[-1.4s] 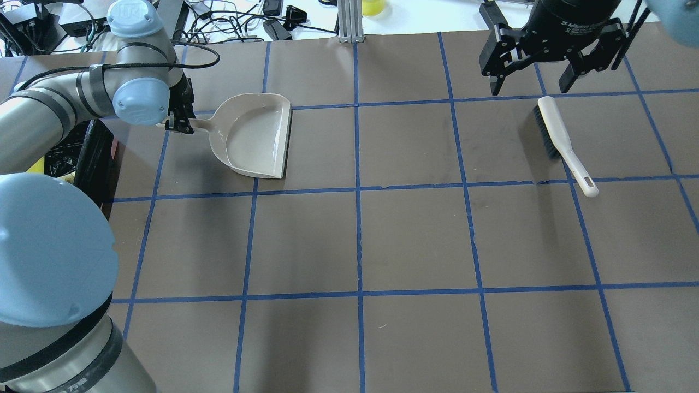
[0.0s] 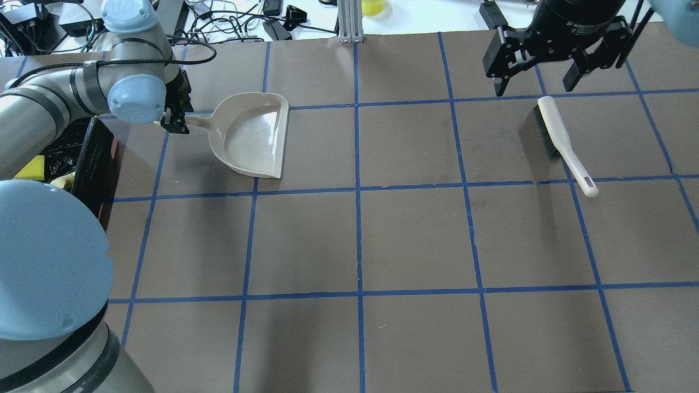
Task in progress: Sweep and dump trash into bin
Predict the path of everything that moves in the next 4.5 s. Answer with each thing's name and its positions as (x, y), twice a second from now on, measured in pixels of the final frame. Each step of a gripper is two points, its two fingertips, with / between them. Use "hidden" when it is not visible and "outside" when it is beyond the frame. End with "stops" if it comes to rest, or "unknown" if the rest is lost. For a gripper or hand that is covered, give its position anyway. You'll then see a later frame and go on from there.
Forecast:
robot's left gripper: (186, 133)/(189, 115) (180, 113)/(187, 91) (172, 101)/(195, 75) (175, 107)/(214, 81) (210, 124)/(256, 103) (218, 126)/(268, 113) (192, 127)/(247, 128) (176, 147)/(232, 149) (156, 157)/(214, 155) (154, 154)/(212, 149)

